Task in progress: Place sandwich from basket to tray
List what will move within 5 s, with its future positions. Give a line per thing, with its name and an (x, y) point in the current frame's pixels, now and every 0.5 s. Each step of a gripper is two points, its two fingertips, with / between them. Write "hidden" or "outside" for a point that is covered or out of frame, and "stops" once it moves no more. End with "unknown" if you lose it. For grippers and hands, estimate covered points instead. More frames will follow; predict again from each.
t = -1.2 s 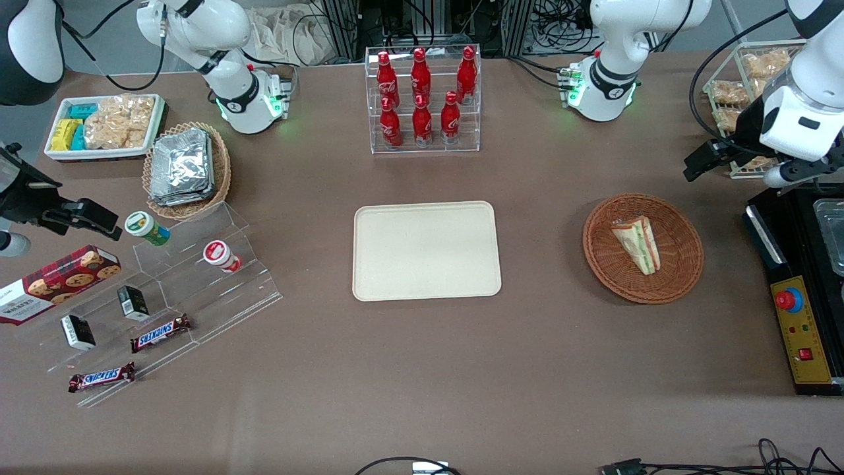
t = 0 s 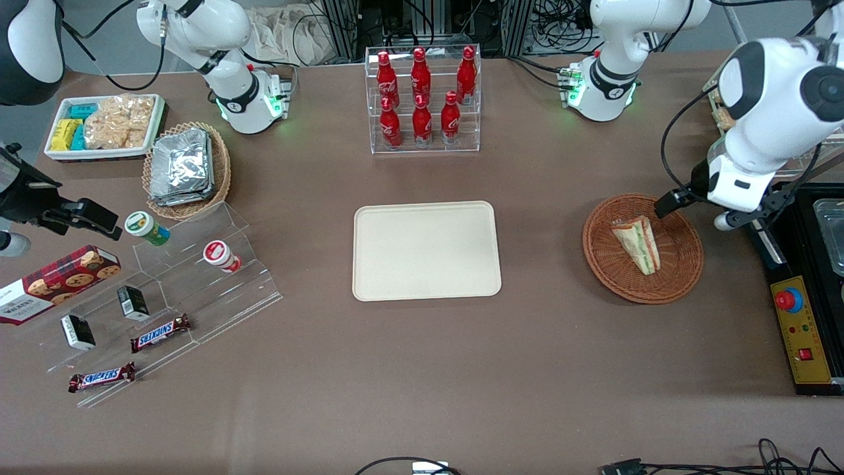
wrapped triangular sandwich: (638, 244) (638, 244) (638, 244) (639, 243) (641, 237) (684, 191) (617, 196) (539, 205) (486, 220) (476, 243) (473, 250)
gripper: (660, 215)/(696, 199) (644, 240)/(673, 224) (632, 248)/(659, 233) (633, 247)/(649, 238) (639, 239)/(648, 234) (680, 194)/(693, 189) (621, 179)/(630, 177) (512, 177)/(520, 177) (477, 217)/(484, 217) (474, 244)/(480, 244) (468, 246)/(479, 246)

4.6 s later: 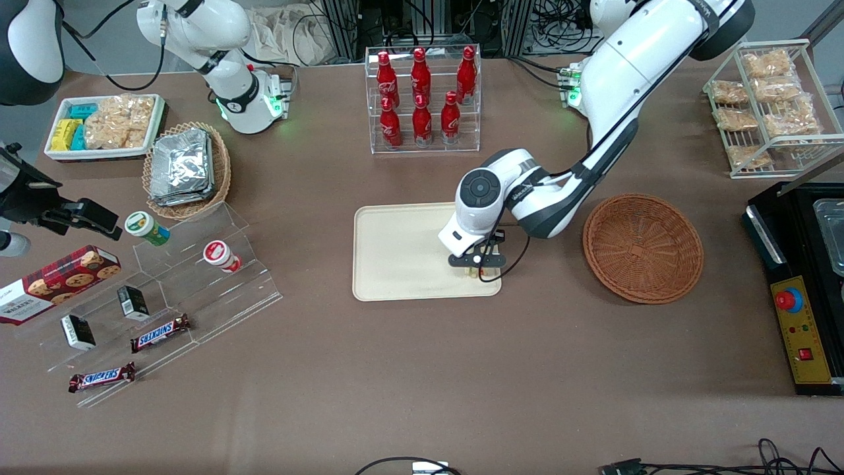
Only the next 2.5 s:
gripper: (472, 246)/(478, 246) (464, 246)/(482, 246) (457, 246)/(491, 246) (463, 250)/(500, 248) (549, 226)/(596, 214) (660, 202)/(710, 192)

